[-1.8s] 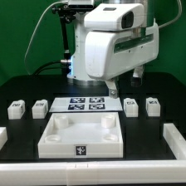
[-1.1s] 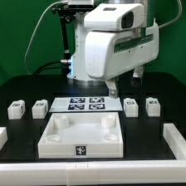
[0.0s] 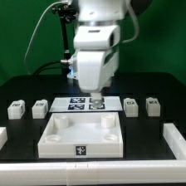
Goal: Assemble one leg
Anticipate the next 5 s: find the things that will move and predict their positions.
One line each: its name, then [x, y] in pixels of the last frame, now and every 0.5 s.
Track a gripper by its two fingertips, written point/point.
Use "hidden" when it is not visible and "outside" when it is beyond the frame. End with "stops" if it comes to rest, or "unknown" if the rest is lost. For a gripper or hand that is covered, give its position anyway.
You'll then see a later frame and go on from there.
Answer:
white square tabletop: [83, 135] [83, 135] [83, 135] [83, 137] [85, 138] [123, 141] [130, 145] [133, 146] stops
gripper: [100, 104]/[106, 95] [85, 125]/[85, 114] [84, 126]/[84, 118] [84, 122]/[84, 121] [84, 122]/[84, 121] [114, 125]/[114, 124] [126, 131]/[126, 130] [126, 133]/[125, 128] [128, 137]/[123, 125] [127, 127]/[124, 116] [139, 103]/[149, 95]

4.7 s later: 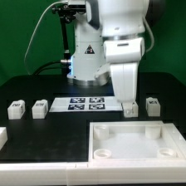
white table leg with tags: [153, 107] [153, 107] [153, 107] [153, 107] [153, 107] [153, 107] [154, 107] [156, 107] [157, 101] [157, 90] [159, 82]
gripper: [130, 112]/[131, 102] [142, 102]/[156, 95] [140, 101]/[165, 95] [144, 100]/[170, 96] [144, 95]/[170, 94] [147, 97]/[172, 96] [145, 104]/[169, 104] [148, 106]/[169, 105] [153, 106]/[164, 106] [149, 81]/[161, 80] [152, 82]/[165, 79]

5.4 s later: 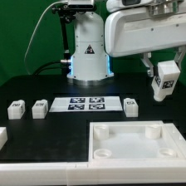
white table leg with tags: [165, 80] [161, 85] [167, 96] [169, 109] [168, 122] [170, 128] [169, 133] [168, 134] [168, 134] stops
gripper: [157, 75]/[171, 72] [152, 78]/[167, 76] [158, 89]/[174, 87] [159, 98]/[175, 96] [158, 114]/[174, 111] [159, 119]/[175, 117] [160, 122]/[176, 120] [157, 128]/[175, 125] [149, 130]/[183, 124] [149, 123]/[183, 117] [156, 119]/outside

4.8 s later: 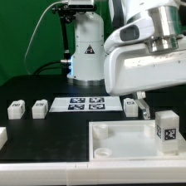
white table leg with tags: [167, 133] [167, 134] [167, 134] [167, 134] [169, 134] [170, 135] [170, 135] [172, 135] [172, 135] [169, 136] [170, 136]
gripper: [154, 117]/outside [156, 128]/outside [154, 134]/[178, 127] [158, 132]/[175, 131] [164, 129]/[176, 135] [168, 127]/[180, 136] [158, 126]/outside [159, 131]/outside [163, 131]/[181, 133] [166, 129]/[175, 136] [160, 130]/[179, 139]

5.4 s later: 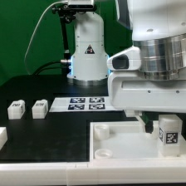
white square tabletop: [133, 146] [133, 146] [133, 146] [133, 146] [133, 146] [133, 146] [133, 146] [133, 146] [131, 145] [127, 145] [125, 145]
white table leg with tags: [170, 136] [169, 136] [167, 136] [168, 137] [168, 137] [168, 137] [168, 137] [168, 136] [166, 135] [163, 135] [161, 135]
gripper: [153, 131]/outside [153, 135]/[181, 133] [158, 134]/[174, 136] [163, 131]/[170, 138] [159, 128]/[177, 142] [152, 131]/[184, 138] [157, 133]/outside [165, 132]/[178, 137] [173, 132]/[175, 140] [178, 129]/[175, 144] [180, 121]/[179, 138]

